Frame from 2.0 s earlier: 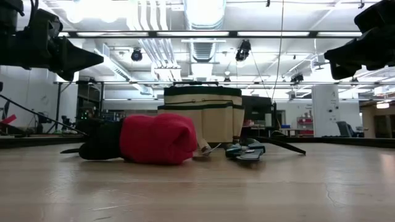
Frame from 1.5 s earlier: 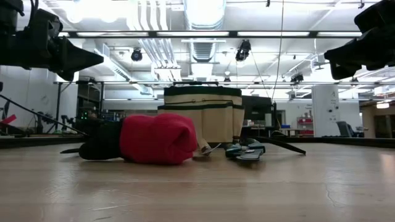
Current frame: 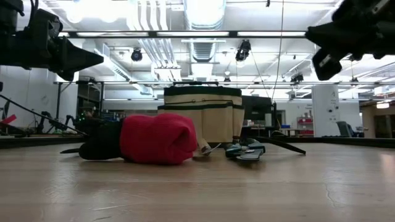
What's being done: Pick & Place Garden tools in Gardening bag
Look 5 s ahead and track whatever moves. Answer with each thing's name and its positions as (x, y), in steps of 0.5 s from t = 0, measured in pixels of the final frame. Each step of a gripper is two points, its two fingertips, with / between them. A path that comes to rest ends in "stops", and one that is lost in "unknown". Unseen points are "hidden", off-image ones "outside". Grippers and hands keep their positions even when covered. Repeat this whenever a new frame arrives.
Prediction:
red and black gloves: (137, 139) (137, 139) (137, 139) (137, 139) (137, 141) (152, 138) (175, 60) (191, 59) (199, 77) (199, 81) hidden
robot's right gripper: (304, 33)/(303, 34) (239, 39)/(233, 55) (175, 66)/(176, 78) (141, 109)/(149, 113) (147, 132)/(152, 132) (164, 129)/(164, 128) (183, 52)/(183, 51) (196, 56)/(196, 55) (202, 76)/(201, 75) (203, 79)/(202, 75) (199, 78)/(198, 70)

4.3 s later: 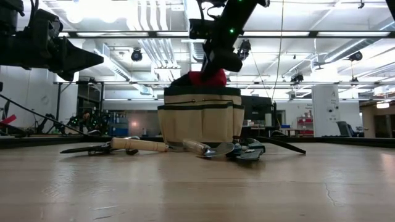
pruning shears with wrist strap: (246, 149) (246, 149) (246, 149) (246, 149) (246, 149) (246, 149) (246, 149) (248, 145) (250, 138) (257, 100) (251, 79)
robot's right gripper: (203, 78)/(202, 76) (202, 79)/(199, 72) (193, 73)/(194, 68) (202, 76)/(205, 74) (262, 109)/(256, 107) (284, 146)/(277, 142) (279, 153)/(276, 151) (274, 148)/(274, 148) (273, 109)/(273, 109) (269, 56)/(269, 56) (259, 38)/(259, 38)

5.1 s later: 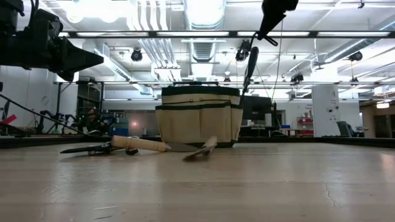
pruning shears with wrist strap: (249, 75) (256, 82) (234, 72) (248, 77) (253, 84) (246, 84) (238, 85) (233, 82) (231, 75) (232, 72) (230, 67)
robot's right gripper: (259, 39)/(259, 39) (253, 42)/(253, 42) (240, 35)/(240, 35) (251, 41)/(251, 41) (248, 43)/(248, 43) (234, 43)/(234, 43) (229, 45)/(229, 45) (232, 41)/(232, 41) (231, 36)/(231, 36) (234, 36)/(234, 36) (230, 26)/(230, 26)

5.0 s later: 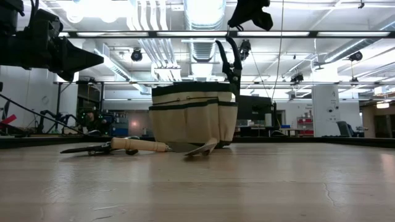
pruning shears with wrist strap: (230, 67) (245, 65) (243, 60) (224, 71) (224, 72) (211, 64) (239, 64) (242, 69) (239, 73) (237, 75) (227, 73)
robot's right gripper: (230, 26)/(230, 26) (246, 22)/(246, 22) (235, 21)/(235, 21) (225, 31)/(225, 31) (219, 26)/(219, 26) (217, 18)/(217, 18) (244, 18)/(244, 18) (236, 23)/(236, 23) (239, 29)/(239, 29) (236, 31)/(236, 31) (222, 37)/(222, 37)

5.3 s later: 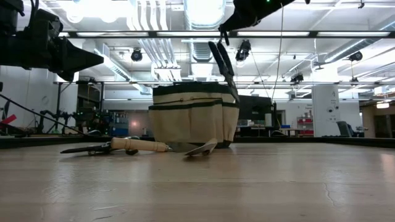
pruning shears with wrist strap: (225, 72) (226, 72) (228, 76) (238, 76) (235, 74) (225, 77) (223, 79) (221, 75) (219, 69) (217, 70) (216, 72)
robot's right gripper: (219, 29)/(219, 29) (218, 29)/(218, 29) (221, 40)/(221, 40) (239, 40)/(239, 40) (251, 36)/(251, 36) (221, 39)/(221, 39) (218, 30)/(218, 30) (214, 35)/(214, 35) (212, 28)/(212, 28) stops

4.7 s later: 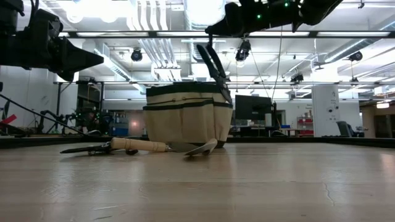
pruning shears with wrist strap: (216, 73) (215, 72) (216, 74) (216, 79) (222, 84) (228, 89) (233, 93) (234, 94) (235, 96) stops
robot's right gripper: (206, 31)/(206, 31) (210, 29)/(210, 29) (211, 34)/(211, 34) (214, 42)/(214, 42) (235, 37)/(235, 37) (238, 61)/(238, 61) (240, 68)/(240, 68) (242, 70)/(242, 70) (249, 64)/(250, 64) (255, 52)/(256, 52) (248, 51)/(242, 50)

